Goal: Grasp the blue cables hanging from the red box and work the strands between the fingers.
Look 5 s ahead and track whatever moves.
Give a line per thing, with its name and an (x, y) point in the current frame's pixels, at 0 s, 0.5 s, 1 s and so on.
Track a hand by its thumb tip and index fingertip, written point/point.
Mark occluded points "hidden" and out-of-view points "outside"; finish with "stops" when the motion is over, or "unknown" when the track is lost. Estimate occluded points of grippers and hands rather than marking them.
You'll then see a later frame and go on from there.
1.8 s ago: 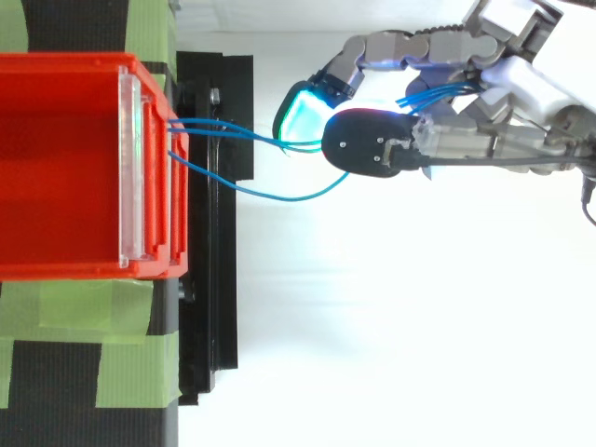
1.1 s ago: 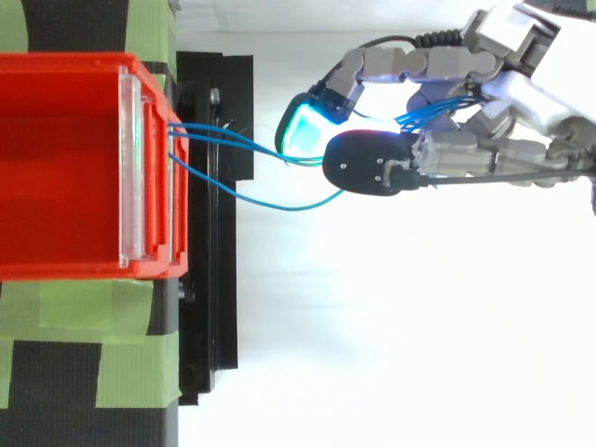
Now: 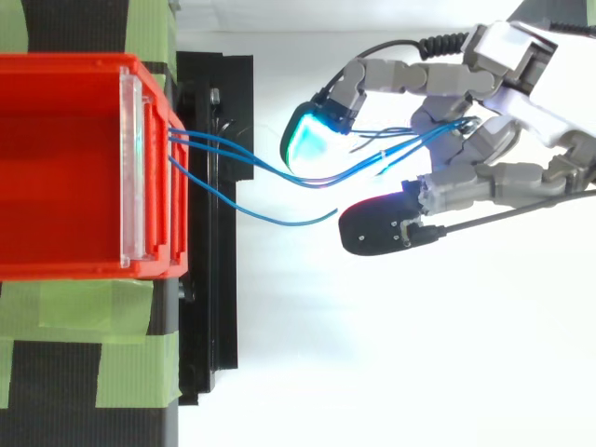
blue cable bundle: (315, 177) (315, 177) (326, 147) (333, 147) (335, 149) (335, 147) (335, 143) (335, 139) (325, 167) (309, 229) (294, 264)
robot hand: (340, 223)/(293, 173) (351, 238)/(295, 174) (372, 183)/(317, 129) (375, 178)/(331, 136) (372, 172)/(335, 141) (370, 162)/(336, 140) (366, 152)/(336, 137) (357, 145)/(332, 131) (337, 180)/(315, 160) (314, 258)/(294, 232) (304, 298)/(285, 270)

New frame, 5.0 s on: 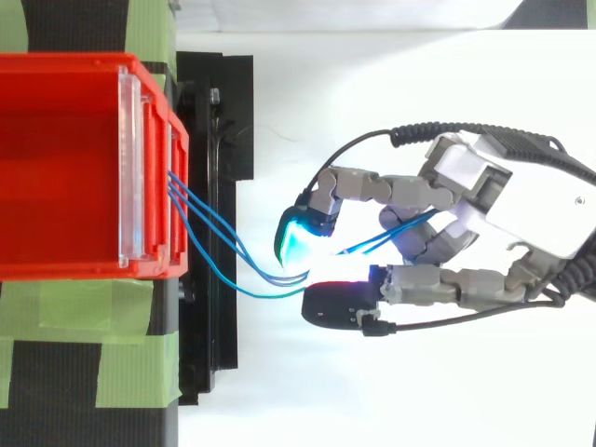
blue cable bundle: (294, 264) (294, 259) (302, 244) (320, 216) (326, 194) (326, 188) (325, 184) (324, 191) (332, 188) (334, 176) (336, 164)
robot hand: (304, 298)/(285, 270) (308, 286)/(291, 263) (318, 268)/(302, 246) (335, 234)/(317, 213) (344, 210)/(321, 192) (343, 202)/(322, 185) (342, 199)/(323, 182) (343, 213)/(323, 189) (355, 211)/(332, 182) (358, 195)/(333, 173) (362, 180)/(335, 172)

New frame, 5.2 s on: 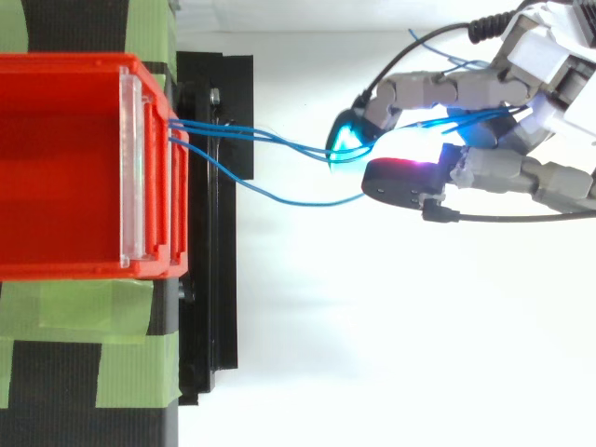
blue cable bundle: (337, 158) (337, 168) (346, 136) (348, 134) (344, 154) (339, 174) (335, 189) (336, 185) (337, 181) (337, 174) (337, 165)
robot hand: (363, 175)/(335, 173) (363, 188)/(346, 177) (386, 134)/(361, 119) (386, 122)/(355, 97) (383, 174)/(350, 129) (380, 225)/(346, 161) (375, 262)/(342, 185) (365, 240)/(340, 180) (355, 219)/(338, 174) (350, 204)/(337, 167) (348, 193)/(335, 158)

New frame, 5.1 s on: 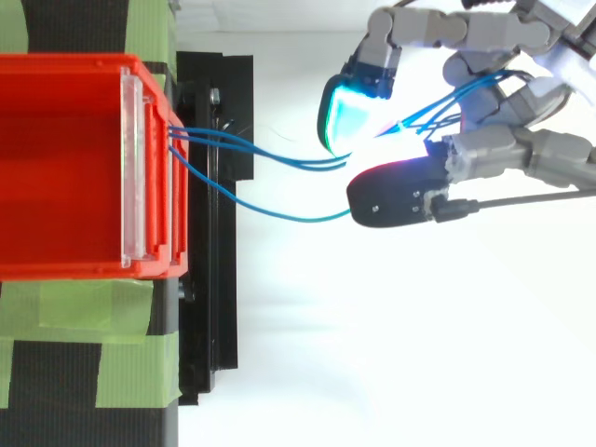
blue cable bundle: (337, 164) (339, 147) (339, 140) (328, 170) (319, 194) (313, 207) (309, 212) (315, 196) (315, 190) (315, 180) (315, 171)
robot hand: (348, 191)/(334, 156) (350, 162)/(339, 136) (343, 147)/(338, 126) (323, 186)/(317, 164) (308, 215)/(301, 192) (299, 229)/(291, 206) (295, 235)/(286, 212) (308, 227)/(294, 194) (307, 224)/(294, 187) (304, 206)/(284, 176) (303, 194)/(271, 168)

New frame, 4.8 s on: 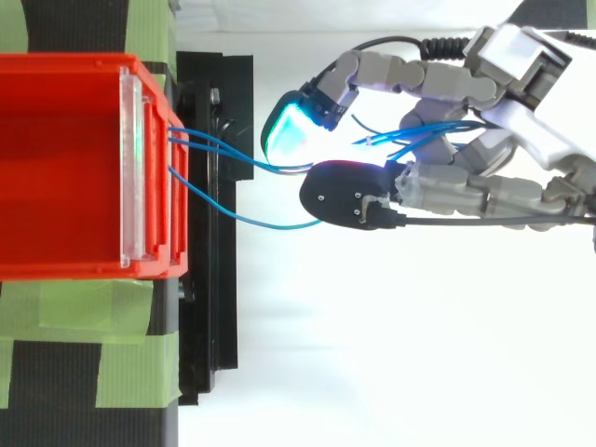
blue cable bundle: (315, 171) (315, 171) (315, 170) (316, 165) (318, 161) (319, 154) (320, 144) stops
robot hand: (302, 190)/(271, 167) (304, 199)/(271, 170) (304, 197)/(271, 168) (315, 194)/(281, 163) (327, 192)/(291, 158) (332, 179)/(300, 147) (329, 149)/(307, 129) (331, 165)/(311, 126) (333, 167)/(313, 131) (339, 179)/(314, 129) (340, 177)/(313, 127)

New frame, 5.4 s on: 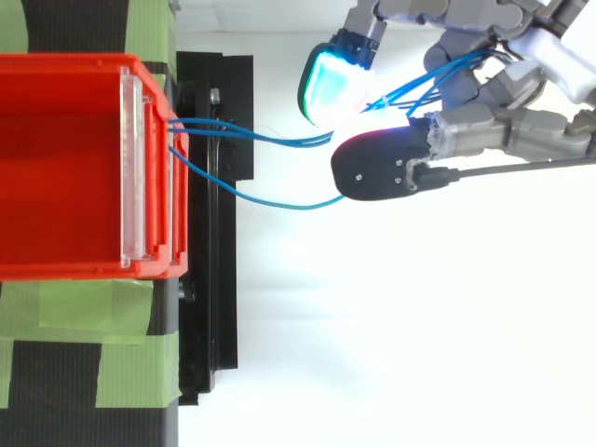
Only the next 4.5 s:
blue cable bundle: (322, 142) (320, 140) (320, 142) (320, 158) (320, 160) (320, 156) (322, 166) (324, 160) (324, 166) (326, 175)
robot hand: (332, 163)/(313, 126) (324, 145)/(313, 124) (323, 145)/(308, 127) (328, 175)/(306, 149) (332, 186)/(309, 154) (322, 172)/(316, 148) (324, 184)/(320, 158) (327, 161)/(303, 156) (324, 172)/(311, 161) (330, 194)/(320, 173)

